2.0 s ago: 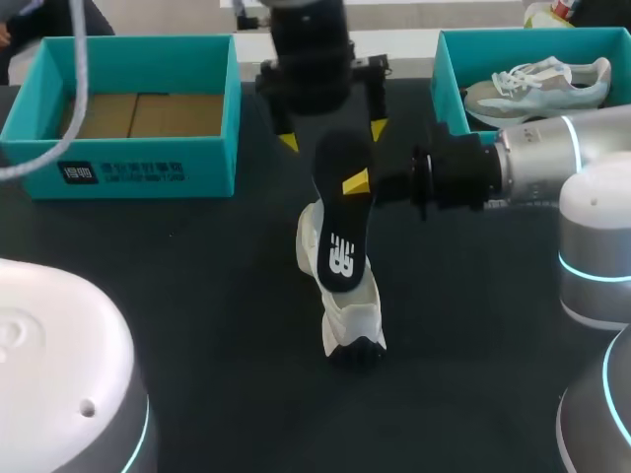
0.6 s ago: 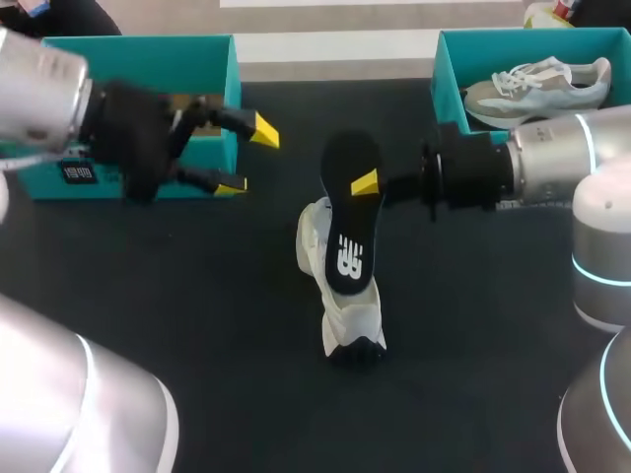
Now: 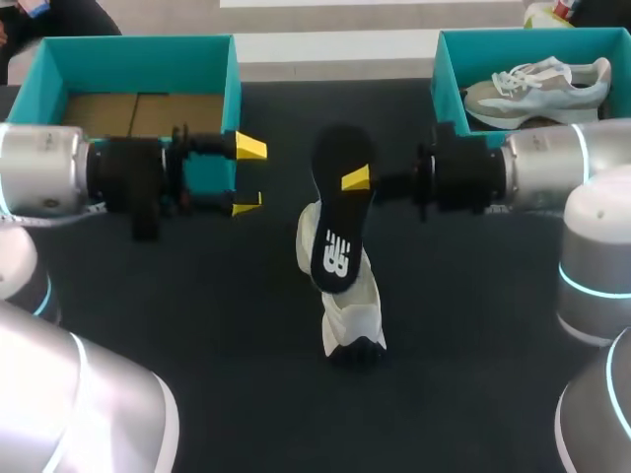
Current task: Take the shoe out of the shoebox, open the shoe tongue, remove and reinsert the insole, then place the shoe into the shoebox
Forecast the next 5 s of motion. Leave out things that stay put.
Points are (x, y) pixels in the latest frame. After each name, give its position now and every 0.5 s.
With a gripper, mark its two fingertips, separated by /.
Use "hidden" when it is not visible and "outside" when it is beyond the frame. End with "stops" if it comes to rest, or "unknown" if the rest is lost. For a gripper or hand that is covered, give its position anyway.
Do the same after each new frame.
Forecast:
black insole: (340, 208) (323, 212) (316, 216) (305, 219) (293, 222) (282, 223) (275, 219) (269, 219) (267, 219) (267, 219) (272, 239)
robot's left gripper: (265, 158)/(260, 201) (295, 154)/(296, 199) (322, 165)/(322, 188) (325, 179)/(325, 182) (317, 185)/(317, 189) (294, 198)/(294, 202) (293, 197)/(293, 201) (288, 204)/(288, 209) (289, 204)/(288, 209) (289, 204)/(288, 209) (295, 225)/(295, 229)
robot's right gripper: (342, 191)/(342, 192) (325, 196)/(325, 198) (316, 198)/(316, 200) (314, 200)/(315, 202) (321, 196)/(326, 216) (349, 199)/(366, 218) (358, 206)/(375, 212) (343, 225)/(356, 202) (362, 232)/(364, 188) (375, 248)/(368, 190) (382, 265)/(374, 206)

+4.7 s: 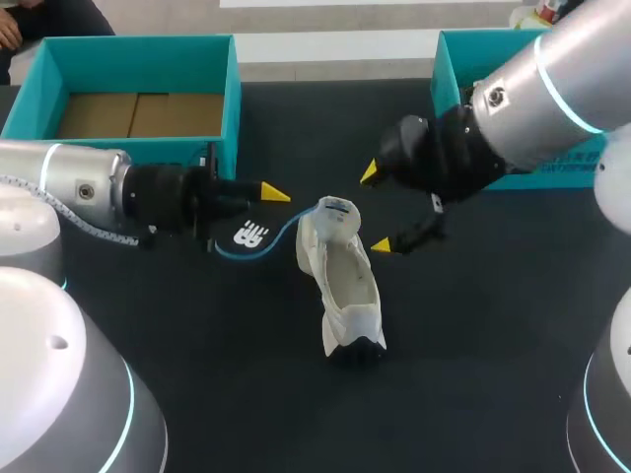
black insole: (267, 219) (275, 253) (283, 273) (288, 271) (288, 271) (290, 272) (305, 273) (325, 287) (329, 290) (339, 292) (340, 293)
robot's left gripper: (289, 205)/(288, 209) (295, 243)/(295, 247) (309, 263)/(309, 268) (310, 263)/(310, 267) (310, 262)/(310, 267) (310, 262)/(310, 267) (328, 263)/(329, 267) (342, 279)/(342, 283) (345, 283)/(345, 287) (353, 285)/(353, 289) (351, 294)/(351, 298)
robot's right gripper: (377, 250)/(367, 191) (384, 278)/(375, 220) (390, 300)/(376, 243) (389, 300)/(376, 244) (403, 297)/(389, 243) (401, 295)/(385, 244) stops

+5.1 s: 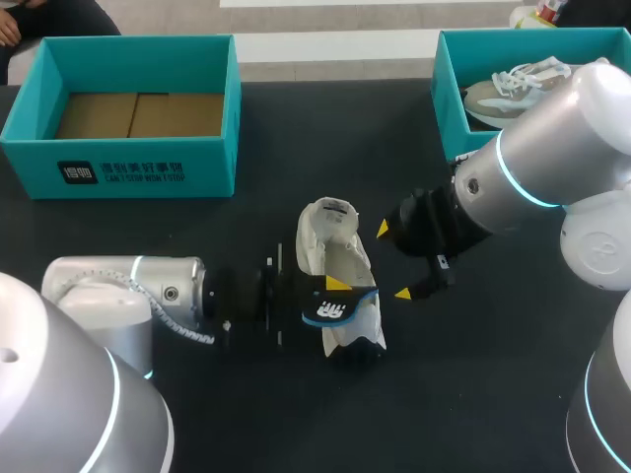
black insole: (340, 294) (346, 292) (347, 289) (349, 287) (350, 282) (348, 284) (349, 281) (351, 277) (350, 275) stops
robot's left gripper: (351, 294)/(351, 298) (355, 290)/(355, 294) (352, 286)/(352, 289) (353, 277)/(353, 292) (357, 270)/(358, 289) (353, 294)/(353, 298) (350, 283)/(350, 287) (352, 271)/(353, 289) (349, 290)/(349, 293) (347, 287)/(347, 289) (345, 273)/(346, 284)

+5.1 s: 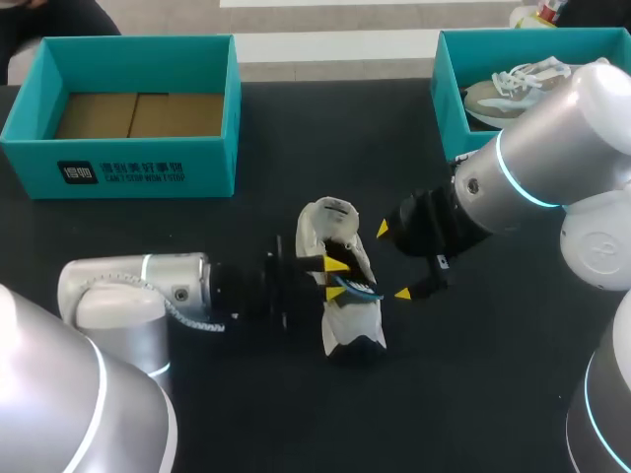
robot's left gripper: (347, 272)/(348, 286) (352, 289)/(352, 291) (346, 279)/(346, 282) (353, 279)/(354, 290) (347, 285)/(347, 288) (349, 263)/(350, 293) (338, 241)/(338, 299) (329, 217)/(314, 276) (321, 194)/(288, 246) (325, 195)/(284, 241) (314, 192)/(269, 225)
robot's right gripper: (400, 295)/(383, 244) (400, 295)/(383, 244) (400, 295)/(383, 244) (400, 295)/(383, 244) (400, 295)/(383, 244) (400, 295)/(383, 244) (400, 295)/(383, 244) (400, 295)/(383, 244) (413, 281)/(398, 229) (457, 250)/(437, 199) (504, 222)/(480, 170)

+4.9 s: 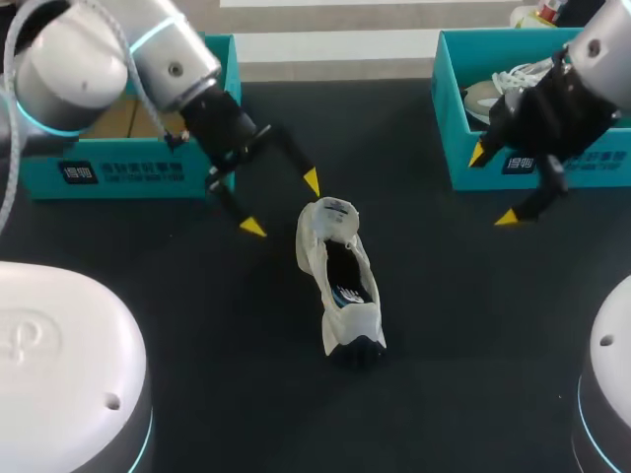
robot's left gripper: (315, 200)/(268, 237) (317, 178)/(298, 187) (333, 209)/(332, 209) (341, 225)/(340, 226) (341, 240)/(340, 240) (347, 266)/(346, 266) (348, 286)/(347, 286) (352, 288)/(351, 289) (346, 301)/(345, 301) (353, 302)/(352, 302) (339, 314)/(338, 314)

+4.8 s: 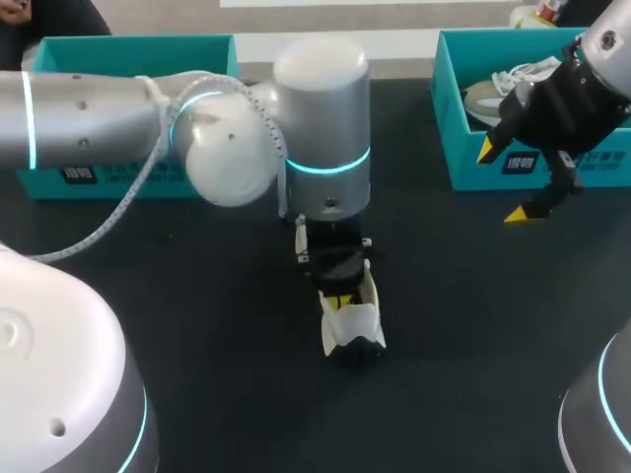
robot's left gripper: (339, 306)/(339, 306) (346, 323)/(345, 323) (358, 308)/(357, 308) (340, 301)/(339, 301) (352, 277)/(351, 277) (348, 267)/(330, 271) (363, 265)/(311, 275) (365, 261)/(312, 269) (360, 228)/(306, 236) (344, 207)/(314, 212) (346, 231)/(325, 234)

